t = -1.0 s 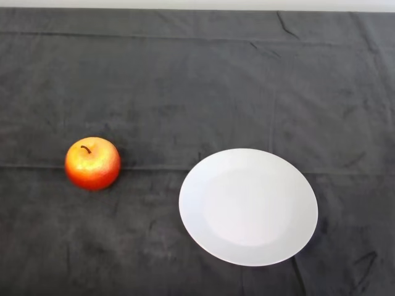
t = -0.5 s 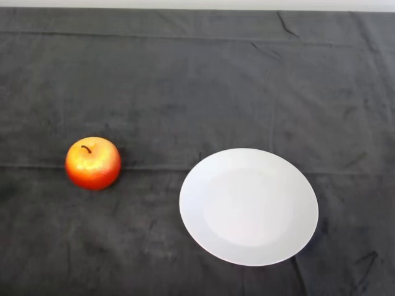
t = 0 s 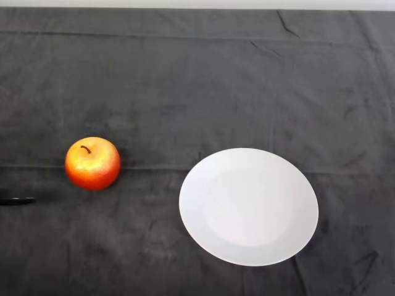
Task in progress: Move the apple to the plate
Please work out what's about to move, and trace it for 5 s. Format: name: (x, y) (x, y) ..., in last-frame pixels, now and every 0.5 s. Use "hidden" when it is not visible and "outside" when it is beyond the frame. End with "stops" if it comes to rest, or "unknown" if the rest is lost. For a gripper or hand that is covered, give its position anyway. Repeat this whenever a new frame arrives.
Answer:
red and yellow apple: (93, 163) (93, 163) (93, 163) (93, 163) (97, 170) (98, 173) (98, 150) (139, 126) (187, 134) (226, 160) (246, 190)
robot's left hand: outside (40, 164) (68, 167) (87, 171) (99, 170) (110, 182) (110, 159) (152, 135) (198, 144) (236, 171) (254, 202)

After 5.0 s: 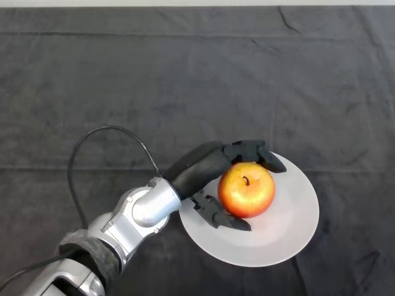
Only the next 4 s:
robot's left hand: (254, 202) (256, 200) (252, 179) (222, 160) (163, 115) (86, 79) outside outside outside

